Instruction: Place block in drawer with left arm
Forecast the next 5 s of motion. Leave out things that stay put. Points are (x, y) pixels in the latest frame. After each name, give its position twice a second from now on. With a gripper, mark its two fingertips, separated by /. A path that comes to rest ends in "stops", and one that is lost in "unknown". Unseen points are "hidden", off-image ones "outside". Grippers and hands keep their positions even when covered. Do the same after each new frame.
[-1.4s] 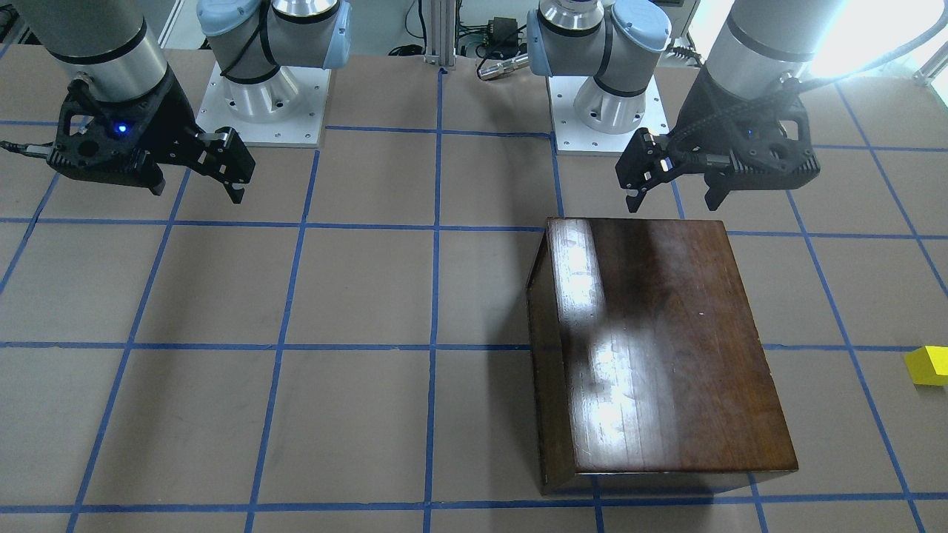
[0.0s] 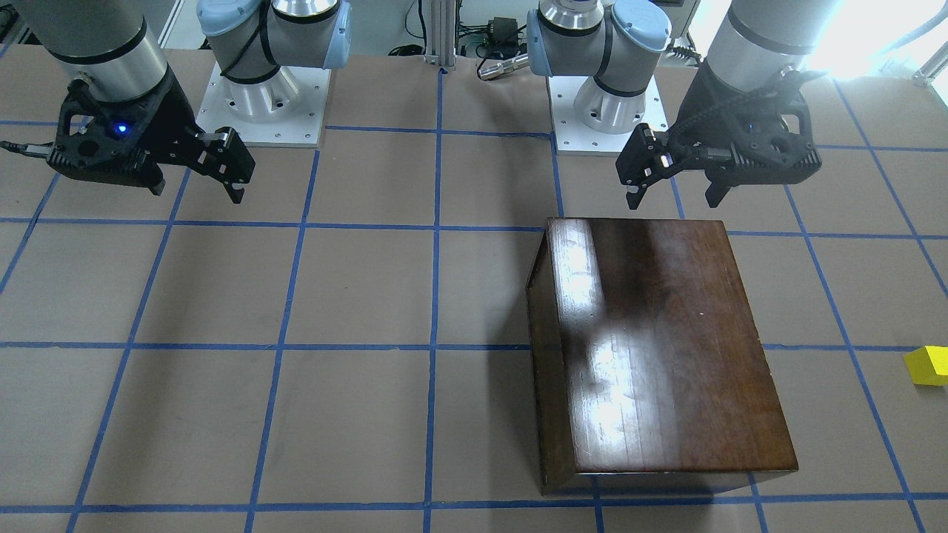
robot's left gripper: (705, 203)/(633, 205) (705, 204)/(633, 206) (706, 204)/(633, 206) (706, 205)/(634, 206) (708, 208)/(635, 209) (734, 216)/(662, 218) (796, 259)/(729, 261) (852, 289)/(792, 285) (873, 324)/(821, 315) (842, 342)/(801, 332) (809, 344)/(774, 334)

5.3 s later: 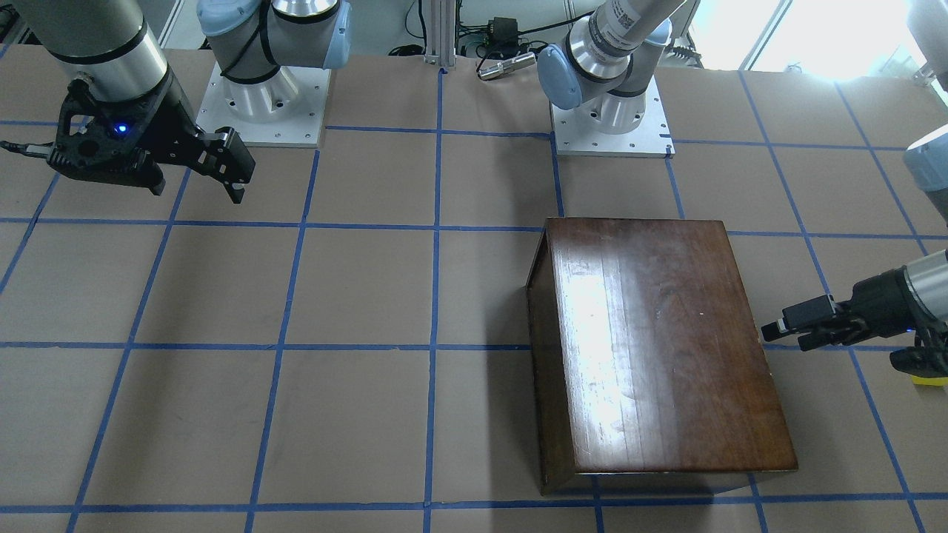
wooden drawer with metal handle: hidden hidden hidden hidden hidden hidden (679, 349) (685, 349) (692, 349) (700, 349) (708, 349)
robot's left gripper: (798, 344)/(764, 335) (787, 347)/(754, 339) (782, 348)/(749, 341) (776, 351)/(745, 344) (772, 351)/(743, 345) (773, 351)/(745, 345) (781, 352)/(753, 347) (788, 351)/(759, 346) (794, 352)/(766, 347) (802, 352)/(774, 347) (813, 353)/(783, 348)

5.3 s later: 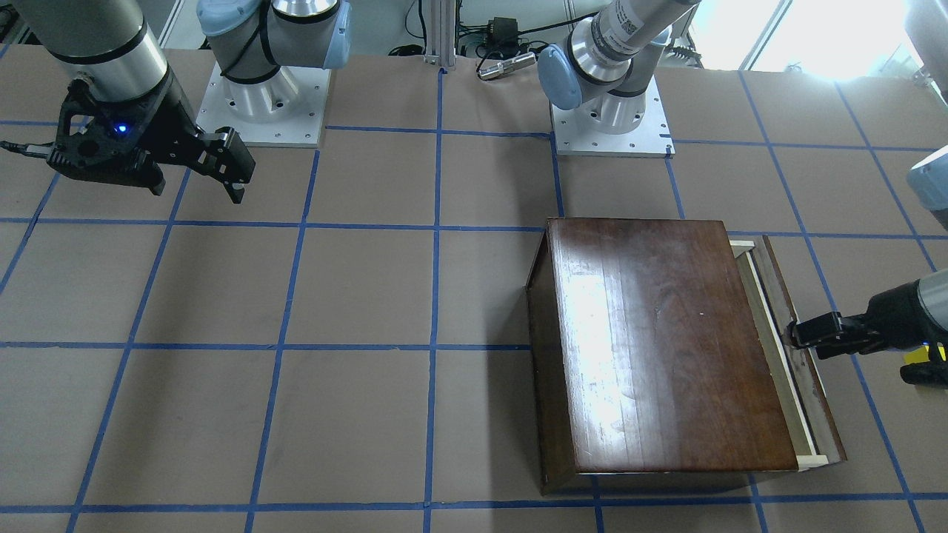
wooden drawer with metal handle: (711, 349) (721, 349) (731, 349) (738, 349) stops
robot's left gripper: (815, 353)/(786, 348) (817, 353)/(788, 348) (834, 353)/(804, 347) (843, 350)/(813, 344) (850, 346)/(818, 341) (862, 343)/(823, 337) (899, 337)/(853, 332) (939, 333)/(890, 331) outside/(913, 338) outside/(928, 350) outside/(927, 361)

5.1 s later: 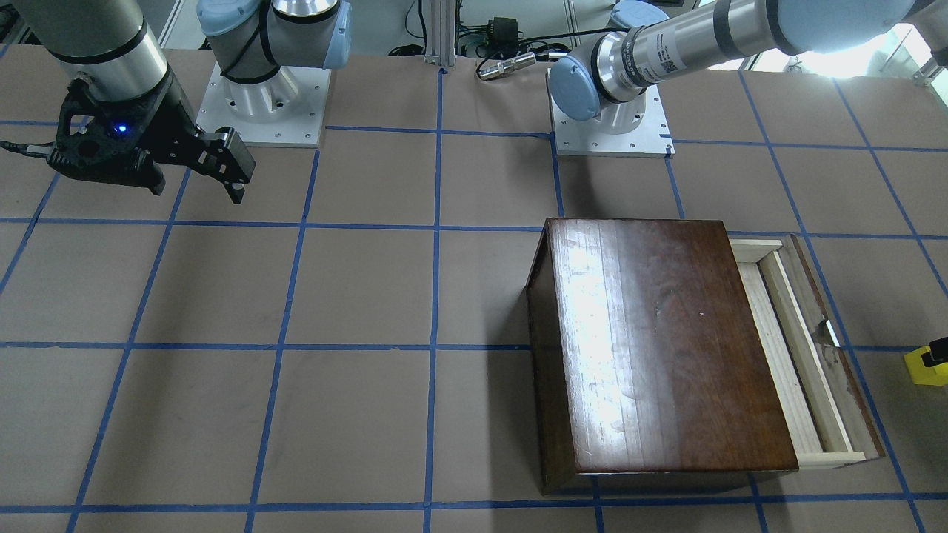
yellow block: (930, 366) (932, 366) (934, 366) (937, 356) (942, 338) (946, 320) (908, 324) (871, 328) (825, 327) (791, 327) (784, 330)
robot's left gripper: outside/(926, 362) outside/(917, 364) outside/(916, 366) outside/(927, 364) outside outside/(945, 322) outside/(915, 321) (896, 328)/(861, 330) (826, 326)/(793, 331) (797, 328)/(766, 333) (787, 332)/(756, 334)

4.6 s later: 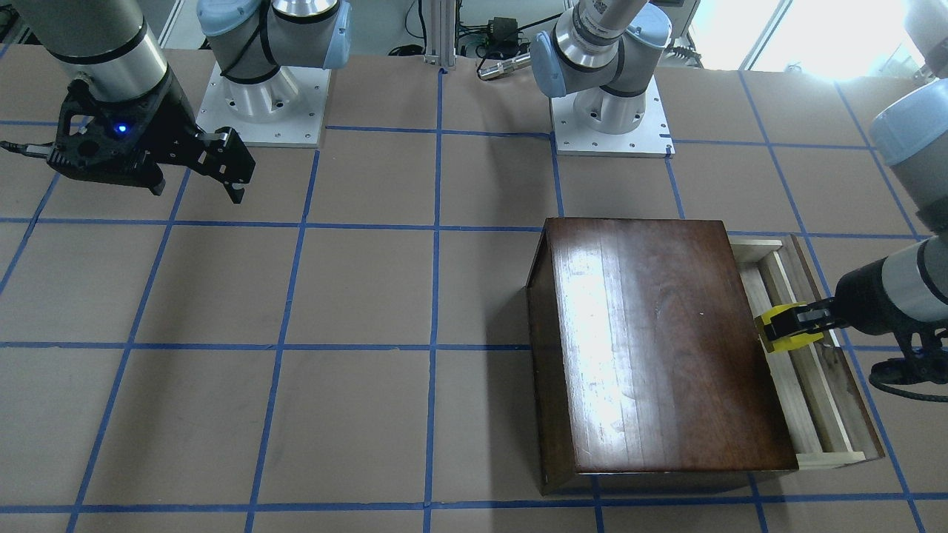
robot's left gripper: (795, 329)/(764, 334) (786, 332)/(755, 334) (782, 337)/(751, 339) (807, 332)/(756, 336) (827, 315)/(771, 319) (848, 255)/(786, 258) (856, 193)/(789, 196) (820, 183)/(753, 187) (740, 193)/(671, 199) (696, 205)/(626, 210) (700, 220)/(628, 224)

